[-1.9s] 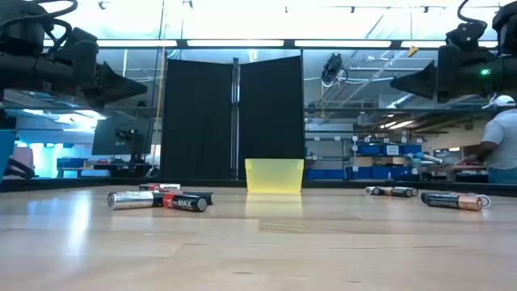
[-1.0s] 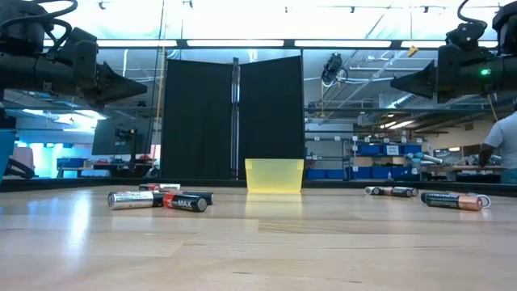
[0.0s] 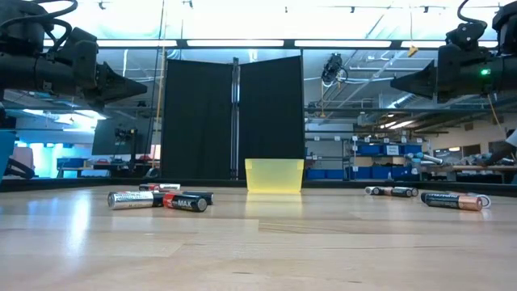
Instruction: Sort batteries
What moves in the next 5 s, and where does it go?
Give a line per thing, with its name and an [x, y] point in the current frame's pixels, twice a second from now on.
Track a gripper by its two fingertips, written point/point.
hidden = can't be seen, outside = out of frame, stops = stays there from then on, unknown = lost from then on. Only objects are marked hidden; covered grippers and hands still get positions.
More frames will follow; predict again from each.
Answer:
silver battery: [129, 199] [129, 199] [129, 199] [129, 199] [129, 199] [129, 199] [129, 199] [129, 199] [129, 199] [129, 199] [129, 151]
robot's left gripper: [146, 91]/[146, 90] [146, 91]/[146, 90] [147, 84]/[147, 84] [145, 55]/[144, 54] [178, 83]/[178, 83] [207, 86]/[207, 86] [144, 116]/[145, 115] [128, 176]/[136, 174] [140, 184]/[149, 185] [129, 202]/[136, 205] [127, 203]/[127, 204]

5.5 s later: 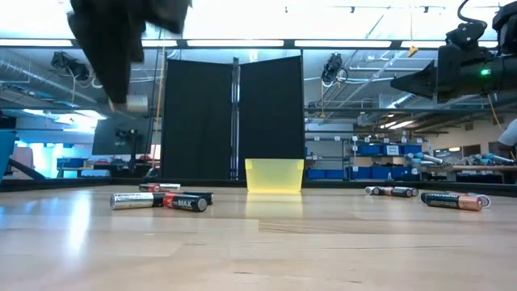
robot's left gripper: [120, 104]/[119, 102] outside outside outside outside [185, 52]/[185, 52] [216, 73]/[216, 72] [214, 81]/[214, 81] [221, 96]/[221, 96] stops
robot's right gripper: [390, 85]/[390, 86] [390, 85]/[390, 86] [390, 85]/[390, 86] [390, 85]/[390, 86] [390, 85]/[390, 86] [390, 85]/[390, 86] [390, 85]/[390, 85] [390, 50]/[390, 51] [378, 108]/[378, 109] [405, 132]/[409, 136] [438, 176]/[448, 181]

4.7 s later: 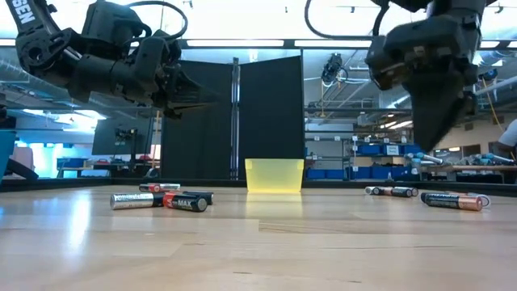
black and copper battery: [453, 201] [453, 201] [447, 190] [437, 173] hidden hidden hidden hidden hidden hidden hidden
robot's right gripper: [423, 150]/[429, 155] [444, 194]/[453, 196] [452, 214]/[456, 213] [445, 106]/[446, 110] outside outside outside outside outside outside outside

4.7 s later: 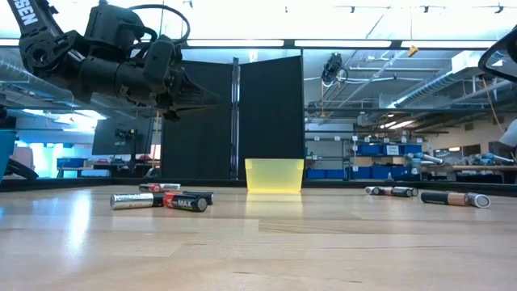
red, black and silver battery: [150, 188] [150, 188] [150, 188] [150, 188] [150, 188] [150, 188] [150, 188] [150, 188] [143, 183] [150, 169] [212, 134]
robot's left gripper: [222, 102]/[222, 102] [222, 103]/[222, 103] [224, 119]/[224, 118] [185, 156]/[185, 156] [165, 155]/[164, 155] [146, 164]/[145, 164] [154, 177]/[144, 179] [154, 190]/[144, 193] [142, 194]/[139, 195] [161, 173]/[159, 173] [221, 125]/[221, 124]
robot's right gripper: outside outside outside [379, 118]/[379, 119] [373, 150]/[374, 151] [359, 145]/[361, 147] [359, 145]/[361, 147] [358, 145]/[360, 146] [359, 145]/[359, 146] [362, 145]/[363, 146] [367, 125]/[367, 127]

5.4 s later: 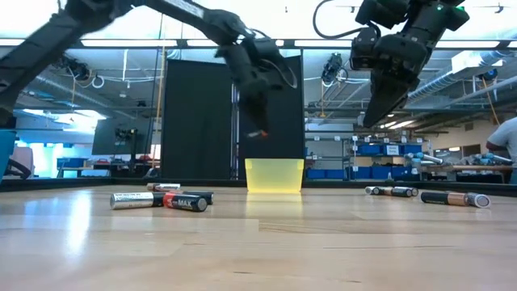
robot's left gripper: [266, 132]/[267, 132] [272, 165]/[272, 164] [268, 178]/[269, 178] [265, 179]/[266, 179] [273, 156]/[273, 156] [280, 149]/[280, 149] [295, 141]/[295, 141] [308, 134]/[308, 134] [308, 119]/[308, 119] [250, 112]/[250, 112] [223, 135]/[223, 135]
robot's right gripper: [366, 125]/[367, 127] [365, 125]/[365, 127] [363, 125]/[363, 126] [363, 125]/[363, 127] [358, 132]/[358, 132] [349, 146]/[349, 146] [340, 139]/[340, 140] [336, 124]/[336, 124] [349, 124]/[349, 124] [347, 122]/[348, 123] [345, 116]/[346, 118]

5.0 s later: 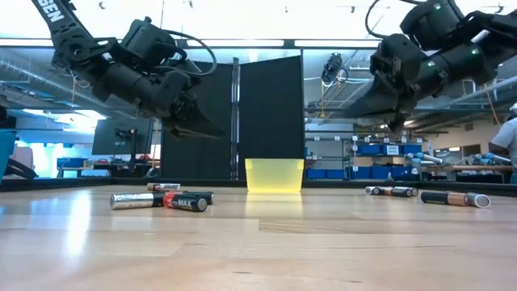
slim silver battery: [406, 192] [406, 192] [406, 192] [406, 192] [406, 192] [406, 192] [408, 192] [416, 190] [370, 135] [309, 66] [301, 32]
robot's left gripper: [223, 135]/[223, 135] [225, 131]/[225, 131] [225, 132]/[225, 131] [225, 132]/[225, 131] [224, 133]/[225, 132] [225, 132]/[225, 132] [225, 132]/[225, 131] [225, 132]/[225, 131] [230, 106]/[230, 106] [256, 50]/[254, 44] [281, 26]/[275, 8]
robot's right gripper: [345, 116]/[346, 118] [362, 116]/[363, 118] [372, 114]/[373, 116] [374, 116]/[376, 118] [408, 138]/[418, 140] [412, 167]/[424, 170] [407, 190]/[418, 189] [414, 196]/[419, 195] [382, 149]/[385, 150] [311, 67]/[312, 71] [303, 36]/[304, 40]

